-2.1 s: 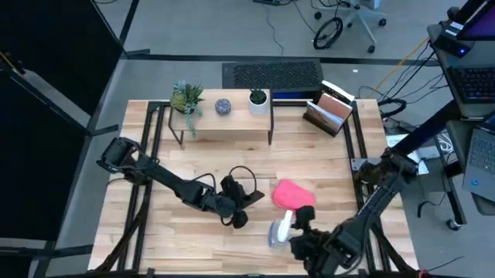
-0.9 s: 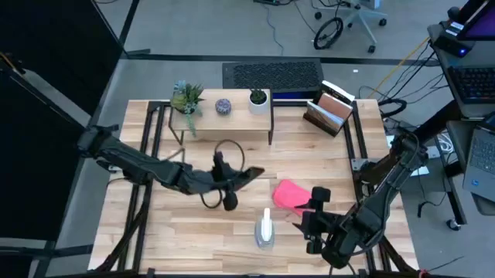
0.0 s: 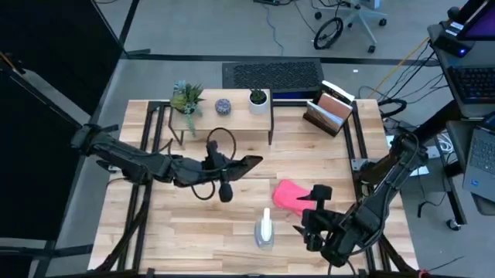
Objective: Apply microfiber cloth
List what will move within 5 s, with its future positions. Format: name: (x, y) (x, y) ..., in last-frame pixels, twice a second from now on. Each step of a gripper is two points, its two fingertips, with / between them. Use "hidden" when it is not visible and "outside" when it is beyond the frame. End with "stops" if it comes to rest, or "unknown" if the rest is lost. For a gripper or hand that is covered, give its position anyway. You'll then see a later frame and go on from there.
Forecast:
black smartphone: (247, 164) (247, 166) (247, 170) (247, 171) (247, 170) (247, 171) (247, 171) (260, 181) (264, 185) (259, 179) (257, 177)
left gripper: (244, 164)/(246, 168) (244, 164)/(246, 169) (244, 168)/(246, 173) (244, 169)/(245, 174) (244, 169)/(245, 173) (244, 169)/(245, 174) (244, 169)/(245, 174) (257, 180)/(258, 184) (260, 183)/(260, 188) (257, 178)/(257, 183) (254, 176)/(255, 180)
right gripper: (296, 198)/(292, 225) (293, 205)/(289, 232) (283, 210)/(280, 238) (280, 211)/(278, 240) (274, 207)/(275, 236) (269, 208)/(270, 236) (267, 209)/(268, 239) (264, 212)/(265, 242) (263, 214)/(267, 241) (261, 217)/(269, 239) (261, 214)/(270, 237)

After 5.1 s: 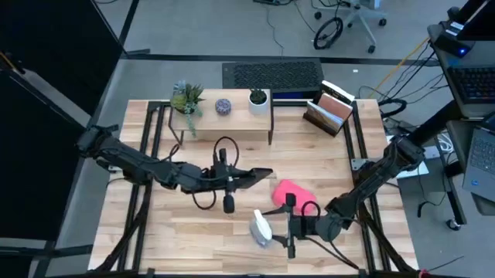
black smartphone: (256, 177) (248, 186) (236, 212) (234, 228) (243, 222) (245, 222) (242, 220) (239, 218) (237, 213) (237, 211) (240, 203)
left gripper: (254, 175)/(254, 180) (245, 185)/(246, 190) (233, 210)/(234, 215) (231, 226)/(231, 230) (240, 220)/(240, 225) (242, 220)/(242, 225) (239, 218)/(239, 222) (237, 215)/(237, 220) (235, 211)/(235, 215) (234, 208)/(234, 213) (238, 200)/(238, 205)
right gripper: (261, 214)/(271, 236) (271, 216)/(277, 238) (282, 220)/(285, 241) (281, 219)/(283, 240) (276, 222)/(277, 242) (275, 222)/(277, 243) (276, 219)/(279, 242) (278, 215)/(281, 241) (273, 209)/(275, 236) (269, 209)/(269, 236) (269, 209)/(267, 236)

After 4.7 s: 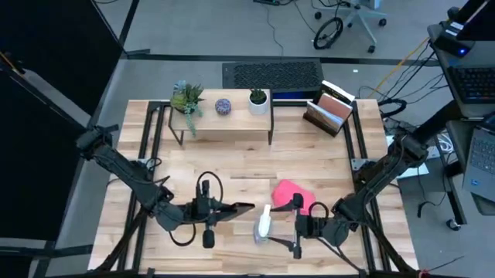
black smartphone: (237, 211) (243, 197) (249, 183) (258, 179) (261, 182) (263, 185) (265, 188) (263, 184) (255, 185) (242, 191) (227, 200)
left gripper: (234, 208)/(234, 213) (240, 195)/(241, 200) (246, 182)/(247, 186) (255, 178)/(256, 183) (258, 180)/(259, 185) (260, 183)/(260, 188) (261, 186)/(261, 191) (260, 182)/(260, 187) (252, 183)/(253, 187) (238, 190)/(240, 194) (224, 198)/(226, 202)
right gripper: (269, 210)/(268, 237) (268, 208)/(266, 236) (268, 207)/(265, 235) (268, 206)/(265, 235) (268, 207)/(265, 235) (268, 208)/(266, 234) (268, 209)/(267, 234) (277, 208)/(278, 234) (291, 197)/(288, 220) (289, 216)/(286, 233) (272, 259)/(275, 270)

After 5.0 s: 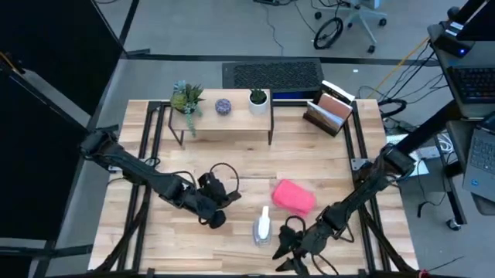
black smartphone: (227, 200) (230, 202) (232, 203) (234, 205) (239, 206) (245, 200) (254, 182) (258, 176) (261, 181) stops
clear spray bottle: (263, 228) (255, 207) (247, 187) (241, 171) stops
pink microfiber cloth: (293, 198) (293, 197) (293, 197) (293, 197) (290, 199) (283, 199) (270, 195) (259, 193) (253, 204) (261, 202) (260, 201)
left gripper: (224, 198)/(226, 202) (225, 200)/(228, 204) (227, 202)/(230, 206) (230, 203)/(232, 207) (234, 205)/(236, 209) (240, 200)/(242, 204) (249, 185)/(250, 189) (252, 180)/(254, 184) (254, 183)/(256, 188) stops
right gripper: (272, 259)/(275, 270) (280, 233)/(282, 247) (288, 207)/(289, 224) (294, 187)/(293, 205) (288, 194)/(287, 205) (282, 197)/(281, 204) (276, 195)/(274, 201) (266, 192)/(265, 199) (254, 203)/(252, 209) (268, 195)/(267, 202) (267, 196)/(265, 202)

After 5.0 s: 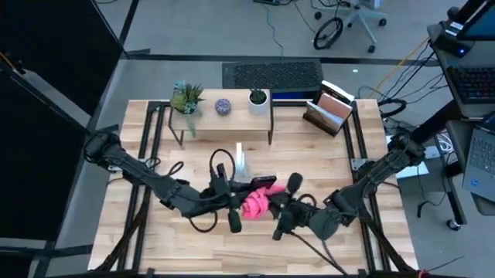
pink microfiber cloth: (260, 201) (262, 203) (258, 207) (250, 214) (260, 209) (264, 200) (254, 208) (265, 199) (258, 199) (255, 219) (270, 202)
right gripper: (267, 196)/(265, 202) (267, 195)/(266, 202) (263, 201)/(262, 207) (253, 210)/(253, 215) (263, 202)/(263, 208) (270, 194)/(269, 200) (258, 205)/(258, 211) (270, 192)/(270, 199) (264, 198)/(263, 204) (254, 214)/(256, 219) (274, 194)/(275, 200)

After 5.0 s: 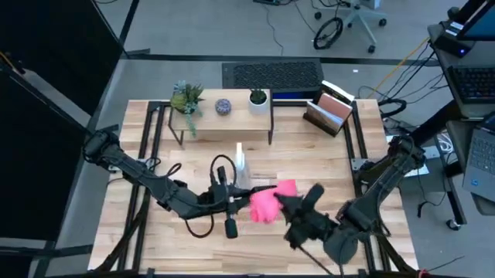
black smartphone: (261, 191) (261, 184) (262, 202) (259, 205) (252, 211) (241, 221) (235, 227) (235, 233) (235, 236) (237, 238) (232, 235)
pink microfiber cloth: (270, 202) (249, 209) (264, 246) (299, 249) (316, 246) (306, 235) (302, 230) (301, 229) (298, 228) stops
left gripper: (254, 192)/(255, 197) (255, 185)/(257, 190) (258, 200)/(258, 205) (256, 203)/(256, 208) (250, 209)/(250, 214) (239, 219)/(239, 223) (235, 225)/(235, 229) (234, 229)/(234, 234) (235, 231)/(234, 239) (237, 230)/(235, 245) (239, 226)/(236, 243)
right gripper: (274, 194)/(275, 200) (250, 207)/(251, 213) (264, 241)/(266, 245) (300, 241)/(302, 246) (319, 237)/(321, 243) (310, 227)/(312, 234) (307, 223)/(308, 230) (306, 222)/(307, 229) (303, 222)/(304, 229) (299, 222)/(300, 229) (299, 222)/(300, 229)

